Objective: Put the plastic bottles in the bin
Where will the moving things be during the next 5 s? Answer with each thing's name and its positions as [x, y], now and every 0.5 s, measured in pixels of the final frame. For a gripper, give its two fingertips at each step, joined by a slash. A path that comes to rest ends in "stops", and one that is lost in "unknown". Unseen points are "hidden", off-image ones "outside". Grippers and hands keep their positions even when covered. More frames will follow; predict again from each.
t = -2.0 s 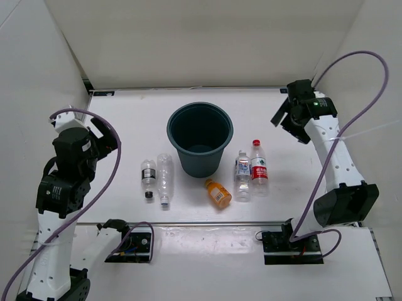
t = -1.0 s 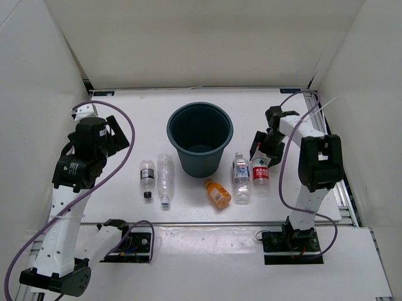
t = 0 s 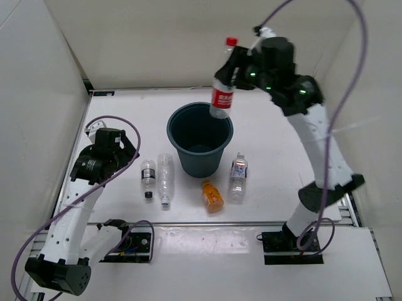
red-label bottle with red cap: [224, 80] [208, 146] [203, 135] [192, 143] [192, 146] [199, 137] [203, 133] stops
blue-label water bottle: [238, 178] [238, 178] [238, 178] [241, 180] [255, 133] [204, 138] [190, 144] [190, 142] stops
small black-label bottle: [148, 179] [148, 179] [148, 179] [148, 179] [148, 179] [148, 179] [148, 179] [148, 175] [143, 124] [180, 100] [208, 136]
robot's left gripper: [113, 165]/[133, 153] [117, 165]/[136, 152] [115, 163]/[134, 151] [114, 166]/[134, 154] [116, 167]/[135, 155] [126, 165]/[145, 156] [137, 176]/[155, 169] [141, 178]/[152, 173] [137, 148]/[148, 142] [167, 90]/[180, 87] [154, 99]/[178, 95]
robot's right gripper: [216, 75]/[231, 77] [258, 98]/[280, 109] [241, 161]/[259, 170] [235, 170]/[249, 176] [262, 96]/[278, 107] [195, 106]/[218, 105] [221, 95]/[248, 93] [223, 104]/[249, 102] [225, 108]/[250, 106] [231, 106]/[256, 107] [233, 109]/[258, 111]

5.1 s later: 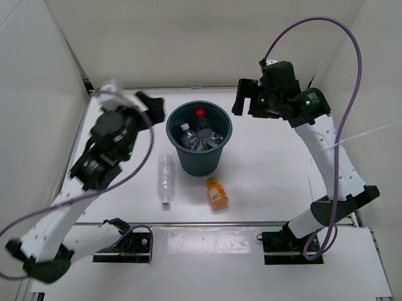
red-label bottle with red cap: [204, 132] [204, 132] [204, 132] [204, 132] [204, 132] [204, 132] [202, 131] [199, 130] [199, 130] [197, 130] [194, 129]
blue-label water bottle: [192, 139] [192, 139] [192, 139] [192, 139] [192, 139] [190, 139] [188, 139] [187, 140] [187, 140] [186, 140] [183, 138]
clear unlabelled bottle: [166, 179] [166, 179] [162, 168] [153, 147] [155, 89] [199, 124] [205, 143] [206, 144] [206, 144] [205, 143] [203, 141]
orange juice bottle: [217, 193] [216, 194] [215, 194] [213, 194] [212, 194] [212, 194] [213, 194] [211, 194] [207, 194] [199, 190] [197, 181]
robot's left gripper: [139, 105]/[162, 98] [140, 164]/[158, 156] [153, 176]/[169, 170] [156, 171]/[165, 167] [151, 85]/[163, 82] [185, 106]/[206, 106] [130, 103]/[155, 99] [119, 160]/[140, 152] [110, 177]/[132, 168] [109, 177]/[130, 168] [119, 178]/[139, 169]
robot's right gripper: [233, 110]/[258, 112] [231, 112]/[255, 114] [232, 117]/[256, 118] [234, 118]/[258, 120] [235, 126]/[259, 128] [242, 129]/[265, 132] [239, 172]/[259, 173] [224, 191]/[242, 186] [210, 192]/[228, 186] [203, 189]/[220, 185] [190, 177]/[209, 175]

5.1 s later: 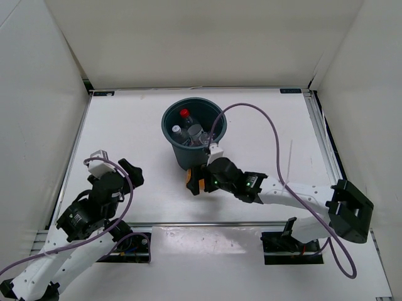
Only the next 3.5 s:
orange juice bottle: [196, 179] [197, 180] [197, 184] [199, 193] [205, 194] [200, 149] [196, 117] [200, 126]
robot's left gripper: [119, 178]/[139, 169] [119, 180]/[139, 171] [121, 181]/[140, 171] [121, 181]/[140, 172] [118, 183]/[137, 172] [120, 186]/[138, 175] [123, 182]/[141, 171] [120, 176]/[139, 166]
robot's right gripper: [187, 184]/[206, 178] [188, 185]/[204, 169] [185, 186]/[199, 169] [190, 198]/[200, 184] [200, 207]/[208, 195] [192, 129]/[207, 117] [196, 113]/[220, 104] [245, 110]/[266, 113]

